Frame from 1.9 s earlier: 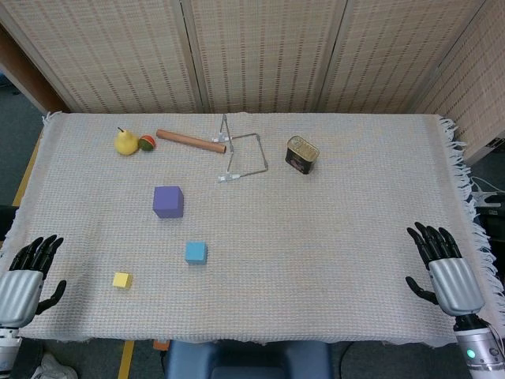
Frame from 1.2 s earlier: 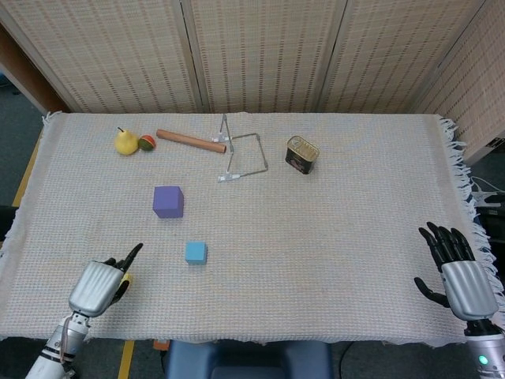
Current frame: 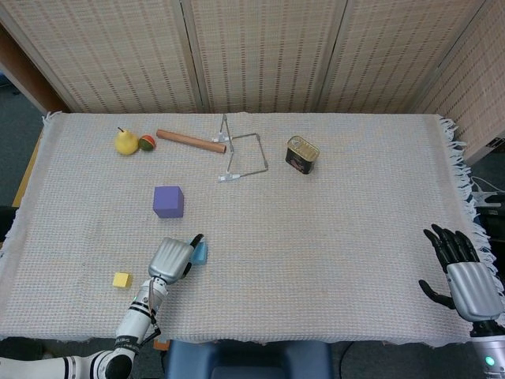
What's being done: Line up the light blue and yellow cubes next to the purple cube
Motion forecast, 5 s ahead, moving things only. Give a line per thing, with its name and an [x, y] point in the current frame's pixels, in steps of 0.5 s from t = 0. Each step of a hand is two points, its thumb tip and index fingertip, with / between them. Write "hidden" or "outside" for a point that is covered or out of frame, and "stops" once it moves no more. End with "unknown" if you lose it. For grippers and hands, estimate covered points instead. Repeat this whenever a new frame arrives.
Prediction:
light blue cube: [196, 253] [198, 253] [180, 236] [169, 228] [170, 229] [170, 229] [170, 229] [170, 228] [169, 225] stops
left robot hand: [190, 263]/[202, 235] [190, 261]/[199, 238] [173, 245]/[181, 222] [163, 237]/[171, 213] [165, 238]/[173, 212] [174, 255]/[187, 230] [165, 262]/[177, 241] [160, 259]/[172, 239] [158, 254]/[170, 233] [158, 251]/[170, 231] [158, 257]/[170, 235]
right robot hand: [420, 281]/[425, 231] [420, 281]/[425, 231] [418, 283]/[421, 232] [417, 284]/[419, 234] [418, 286]/[420, 235] [416, 287]/[417, 236] [415, 288]/[415, 238] stops

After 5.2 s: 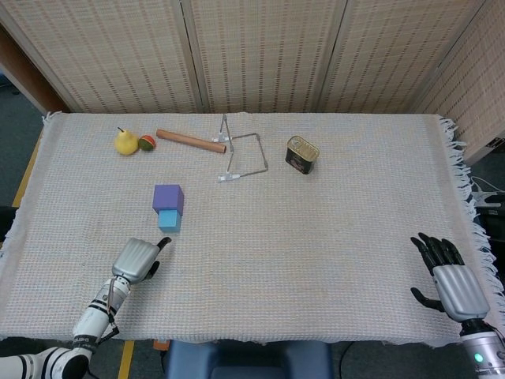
yellow cube: hidden hidden [123, 280] [128, 278] [149, 266] [165, 252] [166, 244] [170, 242] stops
left robot hand: [158, 262]/[170, 239] [136, 291]/[148, 262] [122, 291]/[131, 267] [126, 286]/[133, 265] [148, 274]/[155, 253] [164, 260]/[171, 239] [166, 252]/[173, 232] [170, 251]/[177, 229] [171, 253]/[181, 227] [168, 266]/[179, 241] [160, 274]/[170, 250]

